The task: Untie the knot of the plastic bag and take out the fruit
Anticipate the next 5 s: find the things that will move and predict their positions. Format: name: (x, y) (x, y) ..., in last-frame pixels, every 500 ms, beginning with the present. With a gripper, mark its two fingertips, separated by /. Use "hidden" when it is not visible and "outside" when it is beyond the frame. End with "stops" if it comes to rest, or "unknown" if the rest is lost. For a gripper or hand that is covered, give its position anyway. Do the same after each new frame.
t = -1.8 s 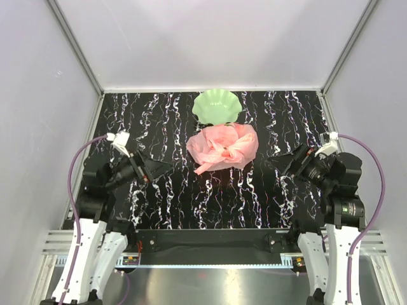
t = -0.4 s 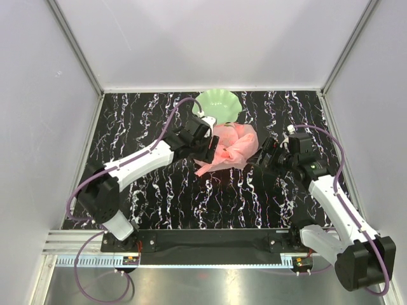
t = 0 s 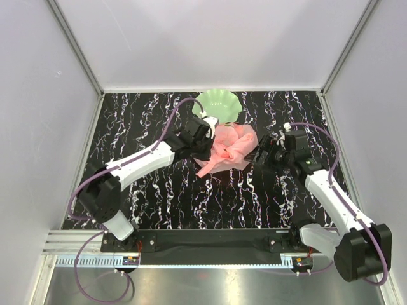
pink plastic bag: (225, 148) (224, 149) (228, 151) (227, 155) (223, 159) (222, 159) (222, 160) (223, 161) (224, 161) (232, 164) (240, 166)
robot's left gripper: (210, 155)/(210, 155) (212, 156)/(212, 156) (210, 159)/(210, 159) (180, 157)/(180, 157) (180, 154)/(195, 154) (191, 158)/(209, 161) (182, 182)/(195, 184) (192, 188)/(192, 188) (195, 189)/(195, 189) (197, 188)/(197, 188) (191, 183)/(191, 183)
robot's right gripper: (245, 159)/(260, 167) (237, 147)/(248, 156) (241, 154)/(241, 154) (263, 162)/(263, 162) (252, 161)/(263, 169) (246, 153)/(258, 159) (225, 162)/(238, 167) (211, 167)/(225, 173) (217, 165)/(228, 173) (227, 167)/(227, 167) (281, 178)/(281, 178)

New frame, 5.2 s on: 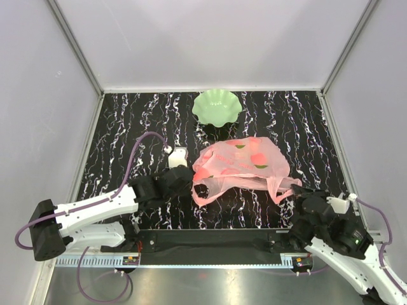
robot's left gripper: (190, 182)/(190, 182) (201, 171)/(201, 171) (199, 158)/(217, 162) (220, 136)/(239, 155) (235, 170)/(241, 192) (232, 168)/(237, 186) (235, 162)/(240, 179) (230, 156)/(236, 168) (231, 170)/(237, 185) (227, 165)/(233, 178) (228, 159)/(236, 172)
robot's right gripper: (293, 185)/(293, 187) (282, 171)/(296, 185) (261, 157)/(284, 161) (266, 162)/(288, 166) (278, 167)/(300, 172) (279, 167)/(301, 173) (278, 168)/(299, 173) (277, 169)/(298, 174) (273, 171)/(295, 175) stops

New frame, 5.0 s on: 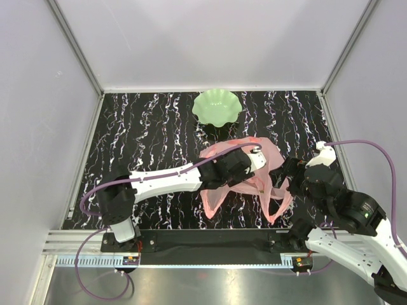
pink plastic bag: (245, 170) (244, 171) (244, 171) (243, 165) (240, 162) (240, 161) (240, 161) (240, 159) (240, 159) (231, 160) (221, 159)
dark red apple: hidden hidden hidden hidden (224, 159) (224, 157) (224, 156) (223, 156) (224, 157) (217, 162) (210, 166)
orange-red peach: hidden hidden hidden hidden (249, 147) (249, 147) (248, 146) hidden hidden hidden (235, 151)
robot's left gripper: (229, 160)/(236, 173) (235, 178)/(237, 183) (235, 177)/(235, 177) (232, 140)/(232, 140) (227, 132)/(227, 132) (230, 133)/(230, 133) (231, 136)/(231, 136) (230, 131)/(230, 131) (222, 135)/(222, 135) (201, 153)/(201, 153) (188, 170)/(188, 170)
robot's right gripper: (270, 172)/(292, 176) (270, 172)/(292, 176) (271, 172)/(293, 176) (258, 174)/(278, 174) (239, 165)/(254, 160) (259, 168)/(276, 164) (233, 159)/(233, 159) (230, 161)/(230, 161) (238, 188)/(238, 188) (241, 198)/(241, 198) (224, 190)/(224, 189)

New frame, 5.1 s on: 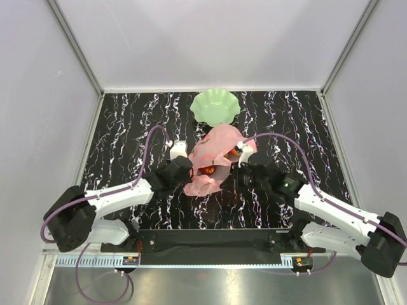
pink plastic bag: (219, 159) (220, 166) (224, 165) (223, 165) (221, 162) (216, 160) (216, 160) (216, 160) (216, 159) (215, 163) (214, 172)
dark red apple: (209, 167) (208, 170) (209, 168) (207, 170) hidden hidden hidden hidden (204, 165) (207, 154) (210, 109)
robot's left gripper: (187, 171)/(187, 171) (190, 172)/(190, 172) (195, 159)/(195, 159) (192, 169)/(192, 169) (188, 158)/(188, 158) (187, 157)/(187, 157) (188, 159)/(188, 159) (189, 160)/(189, 160) (189, 160)/(189, 160) (188, 162)/(188, 162) (186, 174)/(186, 174)
robot's right gripper: (221, 186)/(221, 186) (218, 173)/(224, 170) (210, 199)/(210, 199) (207, 182)/(218, 179) (197, 175)/(216, 170) (197, 171)/(217, 166) (197, 161)/(217, 159) (200, 158)/(213, 157) (201, 168)/(215, 164) (212, 167)/(225, 160) (209, 110)/(225, 108)

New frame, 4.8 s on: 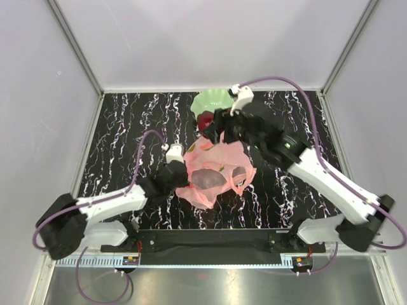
pink plastic bag: (215, 170) (213, 174) (208, 177) (207, 177) (207, 175) (204, 171) (202, 169) (201, 170) (203, 168) (212, 164) (211, 161)
dark red apple: (206, 121) (216, 93) (223, 104) (220, 111) (215, 109) stops
yellow-green mango: hidden hidden hidden hidden (203, 162) (201, 157) hidden (201, 158) (200, 155) (202, 153) hidden
robot's left gripper: (187, 173)/(187, 173) (181, 177)/(181, 177) (175, 179)/(175, 179) (175, 177)/(175, 177) (178, 164)/(178, 164) (181, 153)/(181, 153) (180, 149)/(180, 149) (175, 150)/(175, 150) (179, 151)/(179, 151) (181, 154)/(181, 154) (181, 157)/(181, 157)
robot's right gripper: (206, 130)/(221, 125) (213, 93)/(227, 93) (218, 105)/(231, 106) (214, 108)/(231, 108) (226, 92)/(246, 91) (210, 167)/(210, 167) (198, 174)/(198, 174) (192, 173)/(192, 173) (200, 167)/(210, 162) (199, 169)/(215, 157) (201, 158)/(217, 145)

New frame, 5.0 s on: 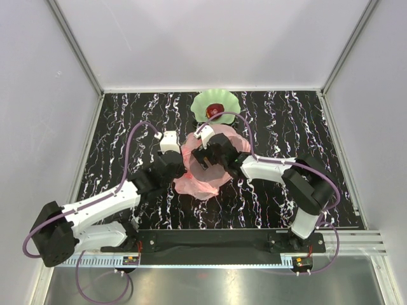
pink plastic bag: (211, 161) (207, 159) (208, 158) (208, 158) (202, 162) (197, 169) (197, 166) (190, 160) (182, 159) (181, 163) (178, 158)
yellow-green mango: hidden hidden (200, 151) (200, 160) (204, 174) (204, 182) (206, 194) (207, 203) (202, 205) (194, 202) (194, 215)
orange-red peach: hidden hidden hidden hidden (218, 158) (218, 155) (216, 158) (201, 158) (186, 156) hidden hidden
robot's left gripper: (181, 157)/(181, 157) (181, 158)/(181, 158) (181, 157)/(181, 157) (179, 156)/(179, 156) (179, 153)/(179, 153) (177, 156)/(177, 156) (176, 146)/(176, 146) (164, 131)/(164, 131) (157, 126)/(157, 126) (161, 143)/(161, 143) (152, 123)/(152, 123)
robot's right gripper: (201, 158)/(216, 145) (196, 158)/(210, 145) (199, 155)/(208, 147) (200, 165)/(209, 156) (209, 188)/(215, 178) (208, 188)/(210, 177) (210, 201)/(211, 192) (214, 208)/(213, 200) (209, 213)/(209, 207) (197, 206)/(199, 201) (200, 228)/(201, 223)

